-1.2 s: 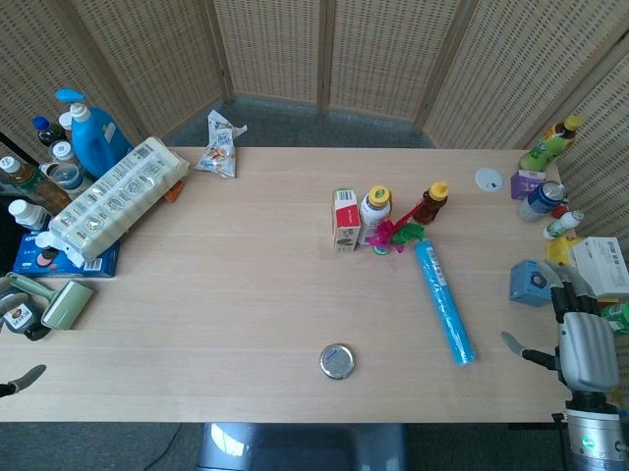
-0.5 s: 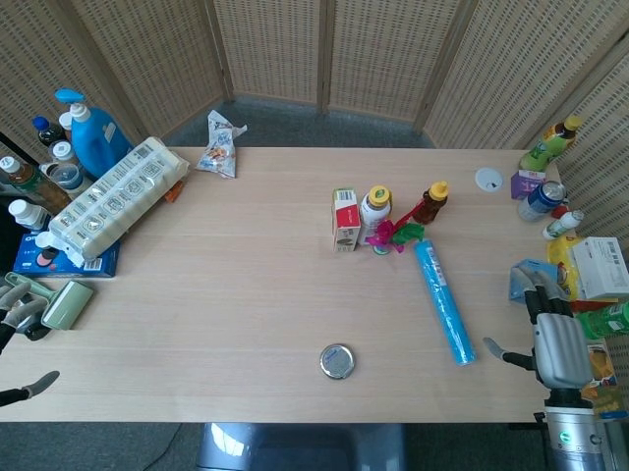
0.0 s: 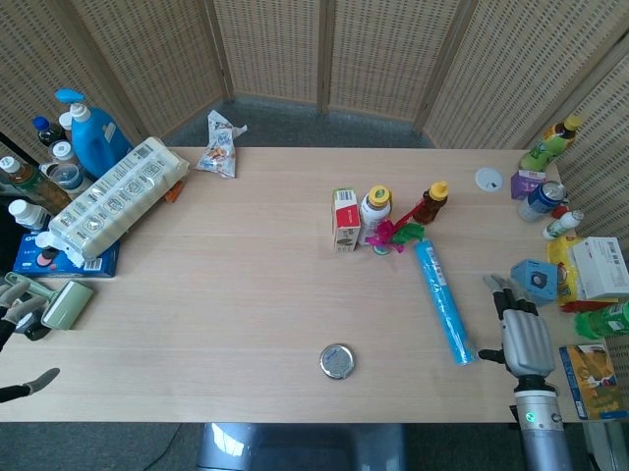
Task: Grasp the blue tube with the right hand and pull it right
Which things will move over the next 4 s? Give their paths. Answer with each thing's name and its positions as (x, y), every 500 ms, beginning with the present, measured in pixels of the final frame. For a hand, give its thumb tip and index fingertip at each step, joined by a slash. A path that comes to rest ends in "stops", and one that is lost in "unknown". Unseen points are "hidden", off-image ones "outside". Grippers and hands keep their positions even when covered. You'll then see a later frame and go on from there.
blue tube: (444, 302) (444, 302) (444, 302) (444, 302) (444, 302) (444, 302) (442, 301) (466, 293) (479, 275)
left robot hand: (59, 369)/(46, 298) (65, 363)/(54, 293) (64, 354)/(52, 287) (67, 356)/(55, 289) (67, 357)/(56, 289) (67, 357)/(56, 290) (67, 358)/(56, 290) stops
right robot hand: (462, 342)/(484, 277) (421, 329)/(434, 267) (417, 317)/(432, 263) (423, 314)/(440, 262) (427, 314)/(445, 263) (430, 312)/(446, 269) (435, 311)/(447, 286) (455, 307)/(470, 276) (463, 287)/(483, 253)

